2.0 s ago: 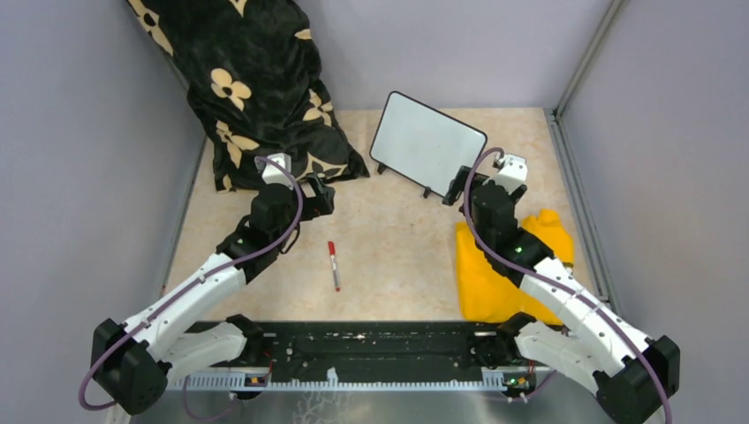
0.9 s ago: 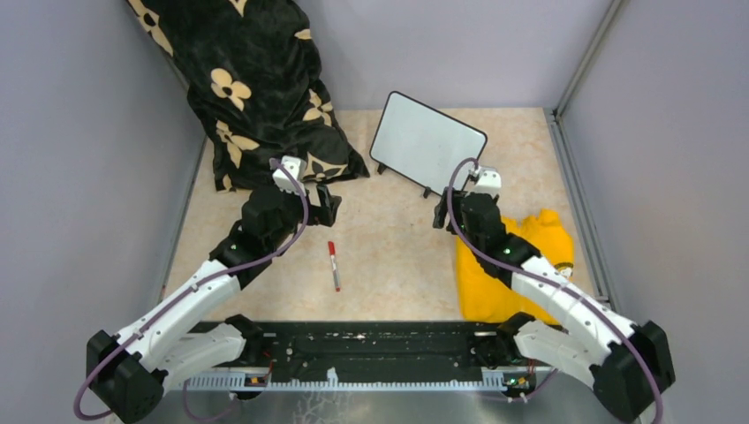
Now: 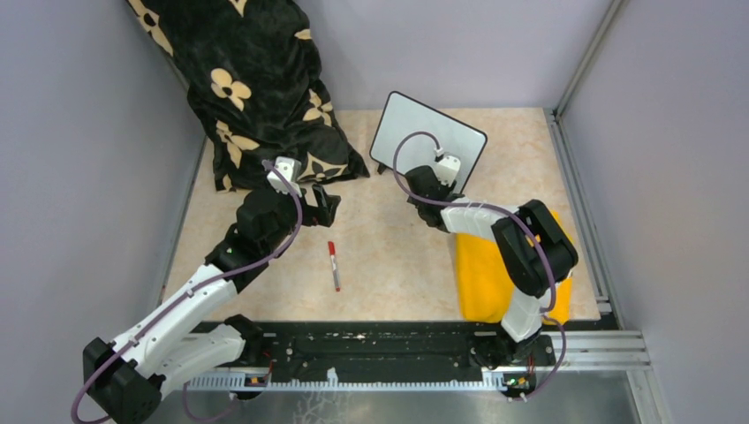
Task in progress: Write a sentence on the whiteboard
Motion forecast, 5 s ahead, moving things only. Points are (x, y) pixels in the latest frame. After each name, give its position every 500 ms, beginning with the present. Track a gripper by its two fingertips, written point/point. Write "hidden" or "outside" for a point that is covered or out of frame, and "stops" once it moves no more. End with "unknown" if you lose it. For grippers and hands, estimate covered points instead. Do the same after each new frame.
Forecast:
small whiteboard: (428, 144) (428, 144) (431, 147) (431, 164) (410, 197) (407, 205) stops
robot's left gripper: (307, 190)/(339, 196) (306, 189)/(337, 195) (305, 189)/(337, 195) (307, 190)/(339, 196) (308, 192)/(340, 198) (313, 197)/(344, 202) (322, 194)/(349, 198) (338, 198)/(356, 207) (349, 200)/(357, 209) (357, 210)/(359, 214) (357, 214)/(357, 215)
robot's right gripper: (419, 193)/(434, 199) (423, 193)/(435, 197) (431, 194)/(432, 194) (438, 212)/(440, 213) (431, 240)/(433, 240) (431, 248)/(433, 247) stops

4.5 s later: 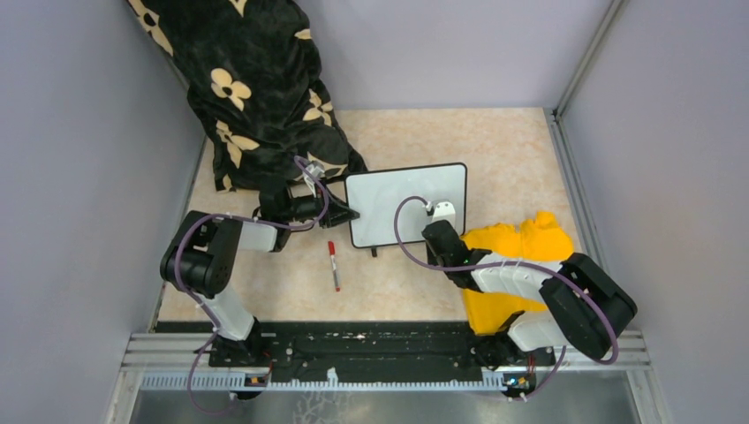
small whiteboard: (407, 205) (405, 207) (404, 208) (401, 207) (404, 206) (399, 195) (391, 184) (389, 179) stops
robot's left gripper: (357, 210)/(358, 213) (357, 214)/(357, 215) (354, 216)/(355, 216) (351, 214)/(353, 217) (332, 188)/(350, 203) (290, 164)/(319, 172) (301, 176)/(331, 189) (305, 179)/(335, 192) (304, 179)/(334, 192) (293, 178)/(324, 185) (294, 181)/(324, 187)
robot's right gripper: (431, 246)/(433, 245) (434, 246)/(436, 246) (435, 246)/(437, 246) (435, 246)/(437, 246) (436, 246)/(438, 245) (428, 237)/(430, 237) (420, 225)/(422, 224) (420, 220)/(423, 220) (418, 229)/(435, 226) (406, 237)/(423, 233) (414, 228)/(429, 226)

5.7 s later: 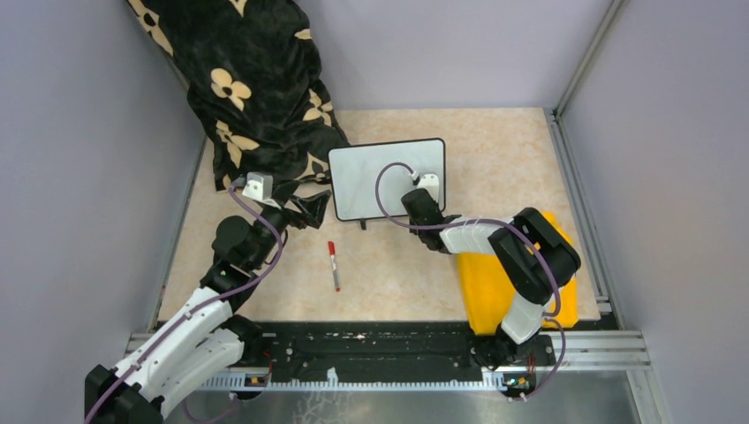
small whiteboard: (387, 179) (392, 183) (385, 194) stops
white marker pen: (335, 267) (335, 267) (335, 267) (335, 267) (335, 267) (335, 267) (336, 267) (338, 266) (343, 267) (369, 277) (388, 283)
robot's left gripper: (299, 181)/(329, 190) (301, 182)/(330, 191) (302, 182)/(331, 192) (302, 182)/(331, 192) (301, 182)/(330, 191) (280, 181)/(311, 184) (270, 182)/(302, 182) (266, 185)/(299, 183) (263, 185)/(296, 183) (265, 184)/(297, 182) (276, 185)/(308, 185)
robot's right gripper: (417, 219)/(422, 219) (420, 224)/(424, 223) (417, 235)/(421, 234) (411, 240)/(428, 236) (397, 240)/(415, 235) (352, 260)/(367, 252) (326, 267)/(338, 260) (332, 273)/(340, 267) (337, 273)/(340, 271) (366, 282)/(368, 280) (389, 289)/(396, 284)

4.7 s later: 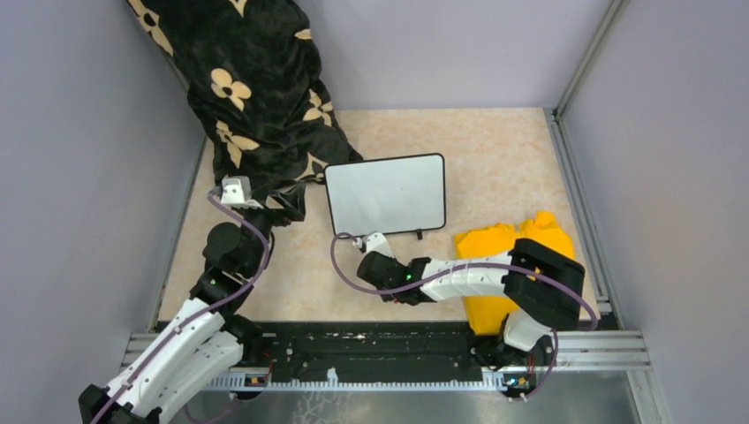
white marker pen: (385, 282) (390, 283) (391, 283) (391, 282) (397, 279) (401, 262) (393, 251) (381, 248) (374, 248) (370, 247) (368, 250)
red marker cap: hidden hidden hidden hidden hidden (393, 237) (387, 229) (376, 226) (368, 225) (363, 224) (362, 227)
robot's left gripper: (270, 184)/(302, 183) (278, 185)/(310, 186) (279, 185)/(311, 186) (279, 185)/(311, 186) (286, 184)/(317, 186) (317, 184)/(342, 183) (349, 197)/(365, 212) (370, 218)/(374, 238) (371, 220)/(375, 236) (373, 227)/(373, 228) (373, 231)/(373, 231)
robot's right gripper: (384, 286)/(387, 284) (385, 287)/(395, 281) (386, 286)/(395, 280) (387, 282)/(390, 280) (391, 276)/(392, 275) (401, 259)/(402, 258) (392, 247)/(393, 246) (380, 247)/(381, 246) (369, 246)/(370, 245) (369, 247)/(370, 246) (359, 256)/(372, 243)

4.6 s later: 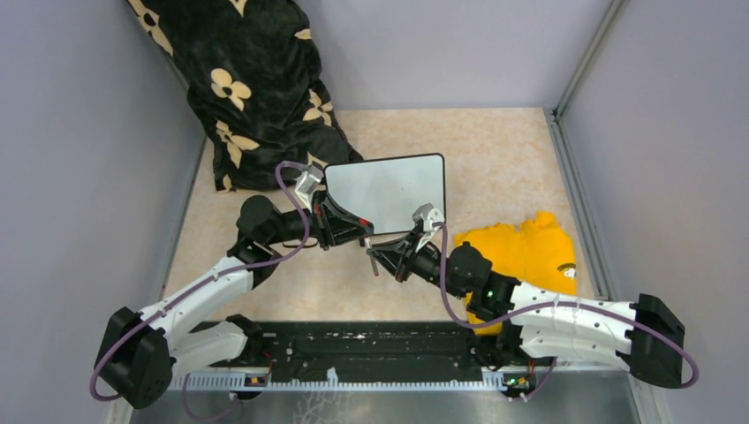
white marker pen: (369, 247) (367, 251) (366, 255) (368, 260) (374, 265) (376, 266) (386, 274) (413, 257) (423, 252) stops
red marker cap: (363, 225) (362, 228) (360, 231) (360, 234) (364, 239) (361, 237) (353, 225) (343, 206) hidden (303, 238) (305, 241)
robot's left gripper: (373, 228)/(373, 228) (372, 233)/(372, 233) (370, 235)/(370, 235) (370, 239)/(370, 239) (372, 241)/(372, 241) (371, 241)/(371, 241) (363, 227)/(363, 227) (337, 199)/(337, 199) (304, 229)/(304, 229) (305, 234)/(305, 234) (303, 239)/(307, 239)
robot's right gripper: (369, 247)/(370, 246) (359, 255)/(370, 243) (356, 253)/(362, 246) (358, 258)/(359, 257) (364, 262)/(365, 260) (366, 262)/(367, 260) (377, 271)/(378, 270) (410, 247)/(412, 247) stops

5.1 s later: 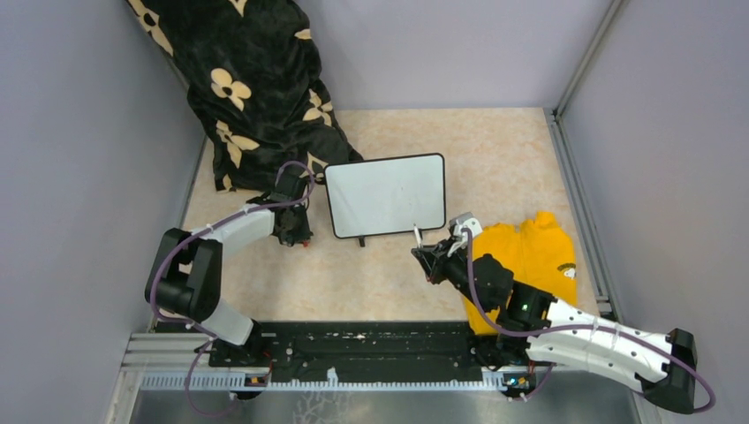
white marker pen: (423, 252) (423, 253) (409, 252) (387, 253) (374, 260) (370, 262) (370, 261) (372, 232) (370, 208) (366, 199) (365, 198)
robot's left gripper: (303, 241)/(307, 240) (303, 240)/(311, 239) (307, 195)/(330, 197) (356, 213)/(355, 236) (364, 226)/(359, 246) (363, 240)/(361, 247) (364, 245)/(364, 245) (352, 214)/(352, 214) (344, 191)/(344, 191) stops
robot's right gripper: (415, 247)/(417, 246) (416, 250)/(418, 249) (404, 246)/(406, 245) (375, 252)/(377, 251) (359, 258)/(360, 256) (358, 259)/(359, 257) (359, 258)/(360, 257) (362, 243)/(377, 224) (360, 212)/(370, 204) (358, 197)/(363, 193) (357, 195)/(360, 192)

